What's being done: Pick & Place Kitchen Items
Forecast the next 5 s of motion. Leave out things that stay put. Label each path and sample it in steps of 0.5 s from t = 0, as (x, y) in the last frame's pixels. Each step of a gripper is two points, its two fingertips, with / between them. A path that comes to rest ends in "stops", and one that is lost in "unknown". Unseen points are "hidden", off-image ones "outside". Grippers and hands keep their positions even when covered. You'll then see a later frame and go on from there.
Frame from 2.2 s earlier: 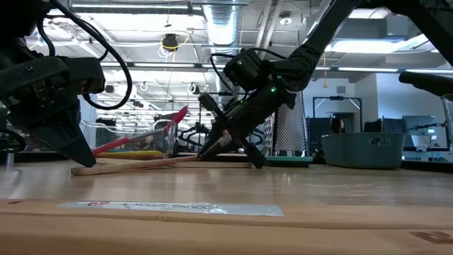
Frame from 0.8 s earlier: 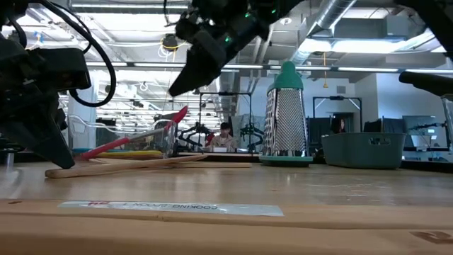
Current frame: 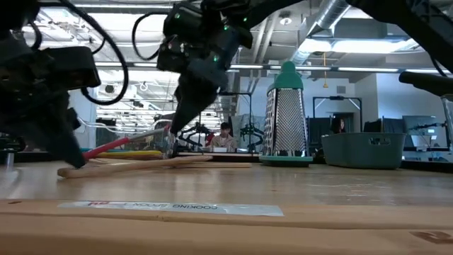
wooden spoon with thick handle: (136, 165) (138, 165) (138, 165) (138, 165) (151, 166) (166, 167) (179, 169) stops
robot's left gripper: (82, 164)/(82, 164) (129, 163)/(129, 163) (128, 148)/(128, 148) (142, 168)/(142, 168) (174, 170)/(174, 170) (180, 169)/(180, 169) (149, 135)/(149, 135) (124, 113)/(124, 113) (91, 90)/(91, 90) (95, 93)/(95, 93) (103, 94)/(103, 94)
robot's right gripper: (174, 132)/(172, 132) (188, 116)/(188, 117) (193, 117)/(193, 117) (178, 108)/(178, 108) (178, 107)/(178, 107) (193, 113)/(193, 113) (198, 118)/(198, 118) (192, 118)/(192, 118) (186, 141)/(186, 141) (192, 146)/(192, 145) (197, 147)/(190, 142)

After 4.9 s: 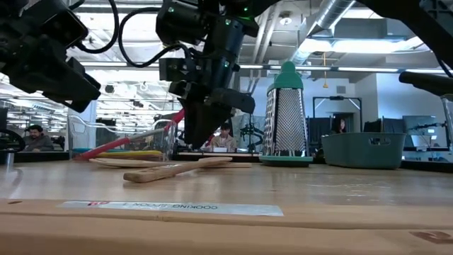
wooden spoon with thick handle: (179, 169) (179, 169) (179, 169) (179, 169) (210, 171) (210, 171) (210, 171) (204, 161) (204, 155) (203, 153) (202, 152)
robot's left gripper: (96, 93)/(96, 93) (139, 131)/(139, 131) (177, 146)/(177, 146) (198, 158)/(198, 158) (223, 157)/(223, 157) (219, 141)/(219, 141) (205, 142)/(205, 142) (202, 141)/(202, 141) (200, 140)/(200, 140) (153, 104)/(152, 104) (161, 101)/(161, 101)
robot's right gripper: (195, 148)/(188, 143) (210, 139)/(209, 139) (209, 100)/(209, 100) (230, 88)/(230, 88) (255, 84)/(255, 84) (265, 133)/(265, 133) (267, 156)/(267, 156) (273, 165)/(273, 165) (283, 170)/(283, 170) (283, 170)/(283, 170) (279, 170)/(279, 170)

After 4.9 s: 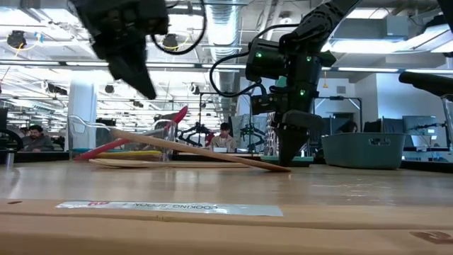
wooden spoon with thick handle: (202, 152) (201, 152) (200, 152) (198, 152) (194, 156) (191, 159) (193, 159) (198, 159) (194, 125) (184, 68) (143, 76)
robot's left gripper: (155, 97)/(155, 97) (152, 123)/(152, 123) (159, 120)/(161, 118) (164, 131)/(171, 125) (163, 163)/(171, 159) (170, 175)/(177, 173) (173, 173)/(175, 173) (173, 174)/(175, 173) (177, 162)/(179, 162) (167, 80)/(169, 80) (127, 87)/(129, 89)
robot's right gripper: (281, 170)/(281, 170) (277, 170)/(277, 170) (277, 170)/(277, 170) (276, 169)/(276, 169) (272, 168)/(272, 168) (271, 168)/(271, 168) (272, 168)/(272, 168) (273, 164)/(273, 164) (274, 75)/(274, 75) (287, 58)/(287, 58) (271, 23)/(271, 23)

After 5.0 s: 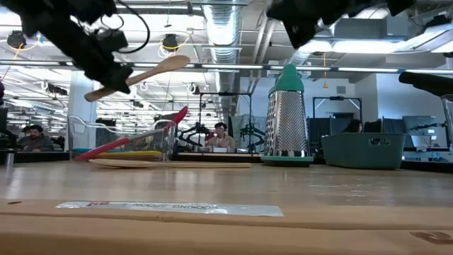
wooden spoon with thick handle: (140, 77) (140, 88) (141, 109) (137, 127) (131, 136) (127, 138) stops
robot's left gripper: (126, 89)/(128, 90) (127, 100)/(130, 102) (129, 122)/(131, 123) (127, 132)/(130, 134) (125, 131)/(131, 136) (127, 120)/(134, 123) (141, 75)/(145, 76) (140, 105)/(140, 105) (121, 149)/(121, 149) (112, 158)/(112, 158) (96, 167)/(96, 167)
robot's right gripper: (269, 16)/(269, 16) (266, 11)/(266, 11) (264, 6)/(264, 6) (264, 6)/(264, 6) (264, 7)/(264, 7) (264, 7)/(264, 7) (264, 7)/(264, 7) (257, 19)/(257, 19) (243, 71)/(243, 71) (234, 95)/(234, 95) (234, 96)/(234, 96)

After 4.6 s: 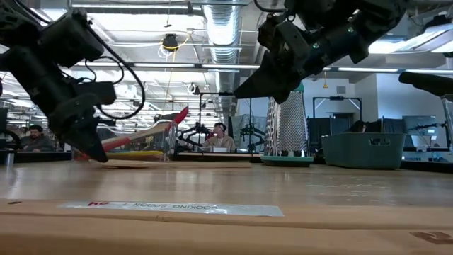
slim light wooden spoon: (168, 164) (166, 161) (164, 158) (162, 157) (162, 157) (162, 157) (163, 157) (166, 159) stops
robot's left gripper: (106, 161)/(106, 161) (94, 169)/(94, 169) (89, 174)/(89, 174) (90, 174)/(90, 174) (90, 174)/(90, 174) (90, 174)/(90, 174) (91, 173)/(91, 173) (93, 172)/(93, 172) (94, 171)/(94, 171) (99, 169)/(99, 169) (130, 114)/(130, 114)
robot's right gripper: (234, 95)/(234, 95) (234, 96)/(234, 96) (235, 88)/(235, 88) (211, 109)/(210, 108) (220, 131)/(218, 127) (225, 151)/(223, 147) (225, 155)/(223, 152) (229, 157)/(228, 155) stops

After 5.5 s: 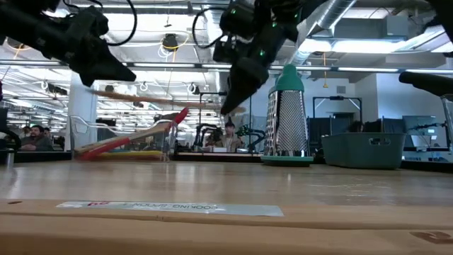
slim light wooden spoon: (166, 101) (176, 97) (177, 91) (175, 62) (177, 30) (178, 14) (178, 14) (178, 13) (178, 9) stops
robot's left gripper: (136, 78)/(136, 78) (129, 66)/(129, 66) (129, 71)/(129, 71) (137, 59)/(137, 59) (137, 36)/(137, 36) (146, 14)/(146, 7) (163, 16)/(166, 4) (180, 8)/(183, 1) (181, 5)/outside (179, 5)/outside outside
robot's right gripper: (222, 115)/(221, 115) (230, 110)/(230, 109) (223, 107)/(224, 105) (213, 85)/(216, 82) (214, 46)/(218, 43) (210, 40)/(214, 37) (210, 39)/(214, 36) (210, 38)/(213, 35) (216, 36)/(220, 32) (215, 27)/(219, 24) (214, 27)/(217, 23)

